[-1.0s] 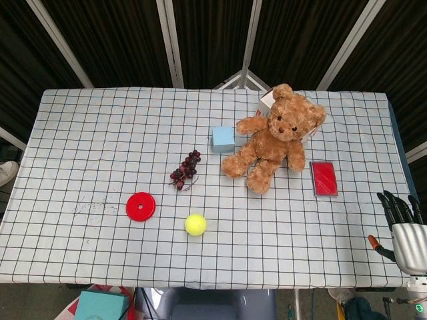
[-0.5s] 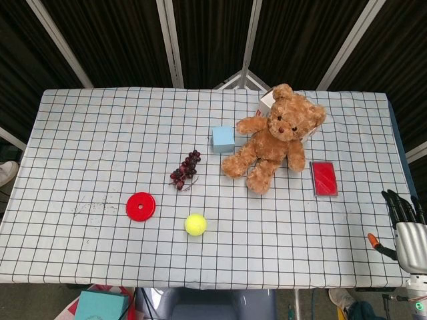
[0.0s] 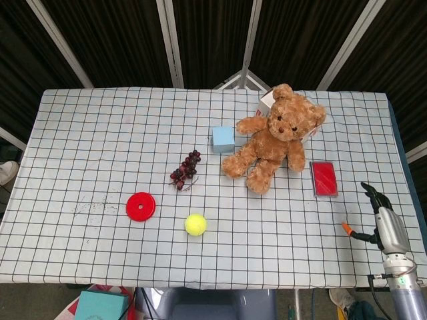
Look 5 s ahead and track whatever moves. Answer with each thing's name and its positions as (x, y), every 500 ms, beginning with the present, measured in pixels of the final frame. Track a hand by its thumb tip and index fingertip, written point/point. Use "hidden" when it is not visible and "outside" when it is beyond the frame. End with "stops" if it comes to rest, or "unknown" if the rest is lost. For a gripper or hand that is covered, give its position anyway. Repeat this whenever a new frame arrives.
five-fingered robot hand: (344, 224)/(362, 183) (324, 193)/(338, 164) (310, 179)/(318, 162) (297, 174)/(305, 160) (293, 169)/(303, 158) (291, 167)/(302, 157) (290, 166)/(300, 156) (290, 165)/(300, 154) (290, 165)/(300, 154) (292, 169)/(303, 153) (299, 179)/(315, 146)

